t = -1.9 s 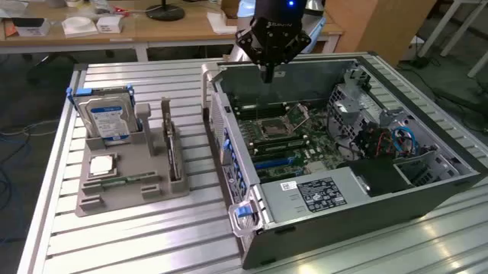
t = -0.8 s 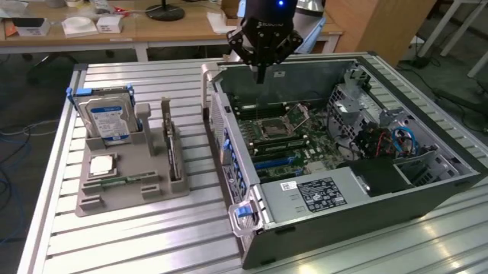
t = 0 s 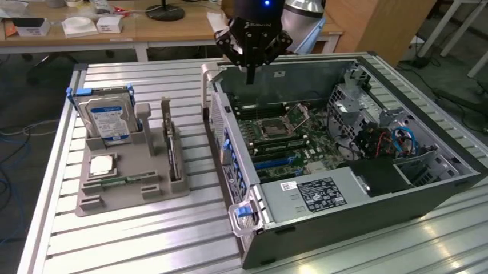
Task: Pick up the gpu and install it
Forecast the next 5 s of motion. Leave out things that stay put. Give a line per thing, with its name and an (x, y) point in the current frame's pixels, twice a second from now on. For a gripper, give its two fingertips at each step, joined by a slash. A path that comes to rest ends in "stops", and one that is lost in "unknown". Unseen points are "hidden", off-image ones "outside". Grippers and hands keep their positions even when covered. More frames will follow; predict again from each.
gripper: (248, 82)/(248, 82) (241, 83)/(241, 83) (233, 84)/(233, 84) (224, 85)/(224, 85) (216, 85)/(216, 85) (208, 86)/(208, 86) (199, 87)/(199, 87) (190, 88)/(189, 88) (180, 89)/(180, 89) (171, 89)/(171, 89) (162, 90)/(162, 90)

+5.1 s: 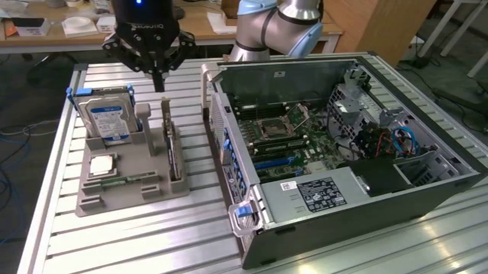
gripper: (160, 90)/(160, 90) (151, 91)/(151, 91) (150, 91)/(150, 91) (150, 91)/(150, 91) (150, 91)/(150, 91) (153, 91)/(147, 92) (159, 91)/(140, 92) (165, 89)/(134, 91) (168, 88)/(130, 90) (167, 88)/(130, 92) (168, 91)/(131, 95)

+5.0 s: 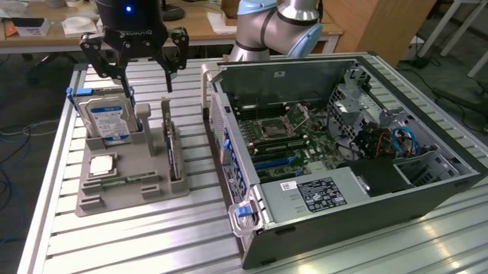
gripper: (168, 91)/(131, 95) (169, 95)/(132, 98) (169, 100)/(133, 102) (170, 103)/(134, 106) (170, 107)/(135, 110) (171, 109)/(136, 113) (171, 111)/(137, 115) (173, 114)/(139, 118) (173, 117)/(140, 121) (174, 120)/(141, 124) (175, 123)/(142, 127)

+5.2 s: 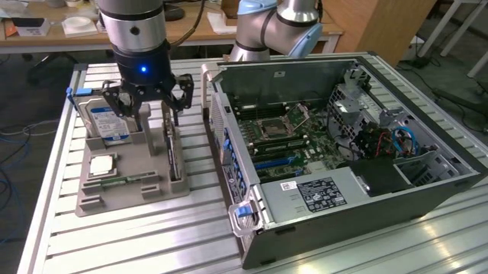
gripper: (175, 124)/(143, 129) (177, 126)/(145, 131) (179, 129)/(147, 133) (180, 132)/(149, 136) (182, 135)/(151, 139) (183, 138)/(152, 142) (184, 140)/(154, 145) (185, 143)/(155, 147) (185, 145)/(156, 149) stops

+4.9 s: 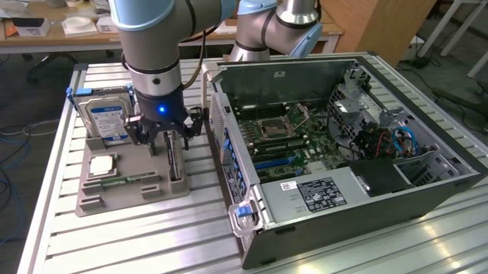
graphics card: (171, 143) (171, 143) (171, 143) (171, 143) (171, 143) (171, 143) (171, 143) (171, 142) (170, 140) (169, 136) (169, 132)
gripper: (185, 148)/(157, 153) (185, 148)/(157, 153) (185, 148)/(157, 153) (181, 150)/(162, 153) (175, 151)/(167, 152) (175, 151)/(168, 152) (175, 151)/(168, 152) (175, 150)/(167, 151) (175, 147)/(167, 148) (174, 143)/(166, 144) (173, 138)/(165, 139)

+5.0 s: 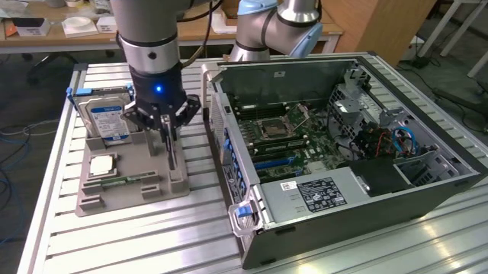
graphics card: (169, 132) (167, 126) (166, 119) (165, 111) (163, 102) (162, 93) (161, 84) (163, 79) (165, 74) (167, 69) (176, 68)
gripper: (173, 138)/(165, 139) (172, 131)/(164, 132) (171, 123)/(163, 124) (170, 114)/(161, 115) (169, 105)/(159, 106) (167, 95)/(158, 96) (166, 86)/(156, 87) (165, 76)/(154, 77) (165, 74)/(154, 75) (172, 73)/(162, 74) (181, 73)/(171, 73)

